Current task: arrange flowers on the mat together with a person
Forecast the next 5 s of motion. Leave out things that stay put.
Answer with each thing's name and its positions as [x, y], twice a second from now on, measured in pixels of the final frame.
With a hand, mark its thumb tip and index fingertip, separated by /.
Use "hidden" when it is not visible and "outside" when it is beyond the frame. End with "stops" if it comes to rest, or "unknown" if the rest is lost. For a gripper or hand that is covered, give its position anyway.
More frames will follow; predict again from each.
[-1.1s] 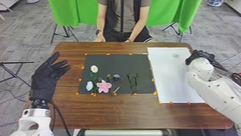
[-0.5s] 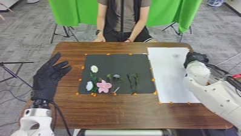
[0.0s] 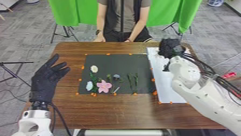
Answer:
white daisy flower: [160, 55] [147, 62] [133, 68] [129, 70] stops
small pale blue flower: hidden hidden [176, 56] [176, 56] [176, 56] hidden [176, 56] [176, 56] [175, 56] hidden [145, 79]
left robot hand: [58, 54]/[66, 63] [58, 54]/[66, 62] [58, 53]/[66, 61] [59, 53]/[67, 62] [58, 55]/[66, 64] [57, 55]/[65, 64] [54, 58]/[63, 66] [54, 60]/[63, 68] [54, 60]/[63, 69] [56, 61]/[65, 70] [57, 61]/[65, 69]
right robot hand: [162, 51]/[160, 54] [149, 57]/[147, 61] [136, 64]/[134, 68] [135, 64]/[132, 70] [137, 61]/[134, 70] [142, 45]/[141, 53] [161, 57]/[158, 65] [163, 66]/[157, 75] [165, 64]/[159, 73] [165, 64]/[160, 72] [166, 63]/[161, 71]
human hand on the left: [104, 41]/[100, 43] [104, 41]/[100, 43] [104, 41]/[100, 43] [104, 41]/[100, 43] [104, 41]/[100, 43] [104, 41]/[100, 43] [105, 41]/[102, 43] [104, 36]/[102, 39] [174, 51]/[175, 58] [155, 63]/[156, 71] [136, 53]/[136, 61]

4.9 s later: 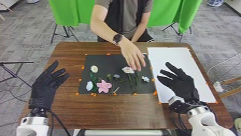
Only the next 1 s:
human hand on the left: [144, 57]/[145, 66] [105, 39]/[102, 43] [100, 41]/[95, 43]

